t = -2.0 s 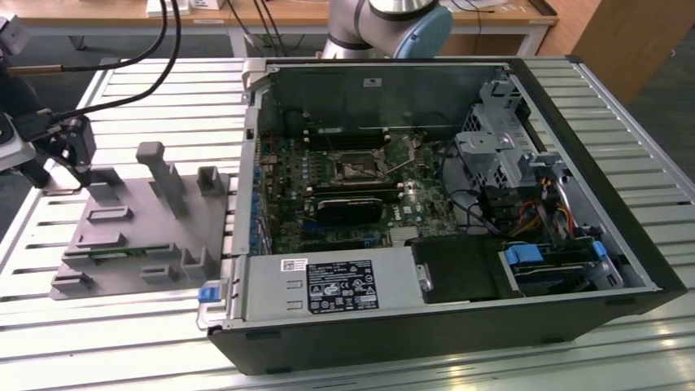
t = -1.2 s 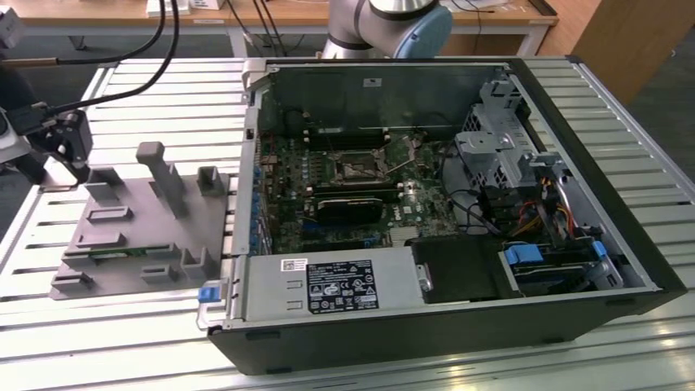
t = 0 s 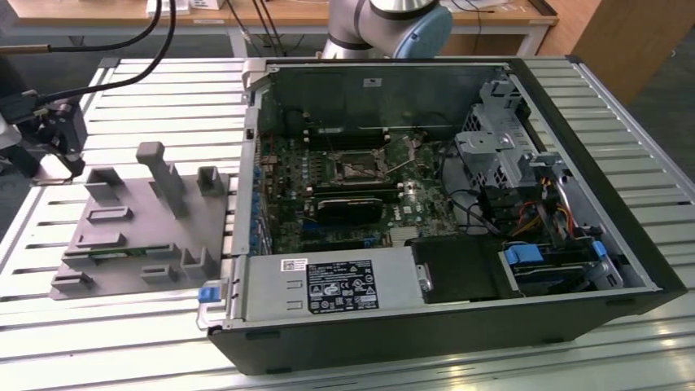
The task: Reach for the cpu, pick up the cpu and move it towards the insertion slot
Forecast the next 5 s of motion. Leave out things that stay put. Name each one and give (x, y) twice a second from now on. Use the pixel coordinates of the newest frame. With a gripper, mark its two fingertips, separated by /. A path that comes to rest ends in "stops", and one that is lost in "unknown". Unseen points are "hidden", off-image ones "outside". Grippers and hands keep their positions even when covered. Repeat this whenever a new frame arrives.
square CPU chip: (52, 173) (50, 170) (47, 166) (44, 163) (43, 159) (41, 157) (40, 156) (41, 154) (40, 151) stops
gripper: (78, 171)/(39, 172) (76, 168)/(37, 169) (73, 164)/(33, 166) (71, 162)/(31, 163) (69, 159)/(28, 160) (67, 156)/(26, 158) (67, 155)/(26, 157) (69, 154)/(28, 156) (68, 151)/(26, 153) stops

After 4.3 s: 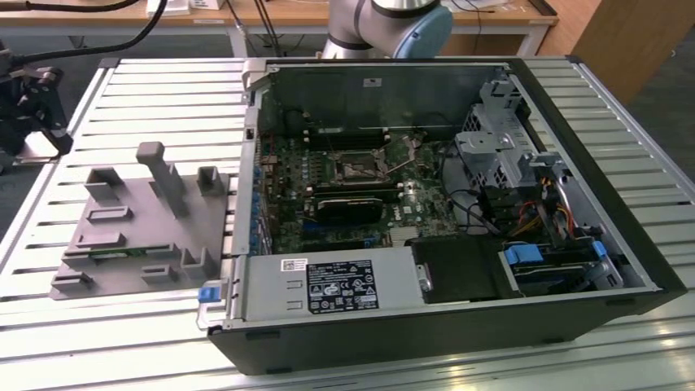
square CPU chip: (39, 149) (42, 148) (44, 148) (46, 147) (49, 147) (52, 147) (55, 147) (59, 146) (64, 146) (68, 146) (74, 146)
gripper: (65, 148)/(23, 150) (66, 147)/(24, 148) (69, 147)/(27, 148) (74, 147)/(32, 148) (77, 146)/(36, 148) (80, 146)/(38, 148) (82, 146)/(41, 147) (85, 146)/(44, 147) (90, 146)/(48, 147) (95, 146)/(53, 147) (100, 145)/(59, 147)

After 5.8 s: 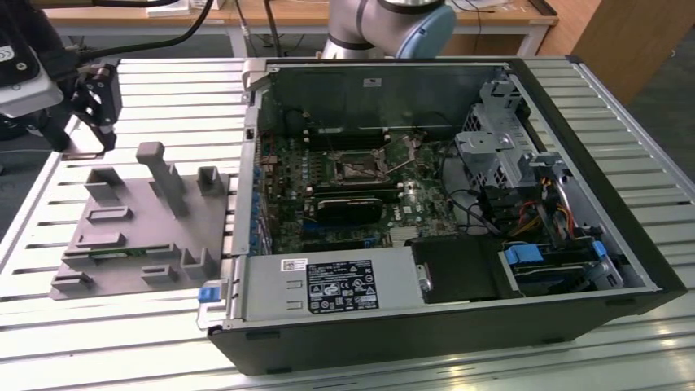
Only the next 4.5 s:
square CPU chip: (84, 146) (91, 145) (99, 144) (107, 144) (114, 144) (122, 143) (130, 143) (138, 143) (147, 143) (153, 142)
gripper: (110, 145)/(69, 146) (118, 145)/(77, 146) (125, 144)/(85, 146) (133, 144)/(92, 145) (140, 144)/(100, 145) (148, 143)/(108, 145) (155, 143)/(115, 144) (162, 143)/(123, 144) (170, 143)/(131, 144) (179, 142)/(140, 143)

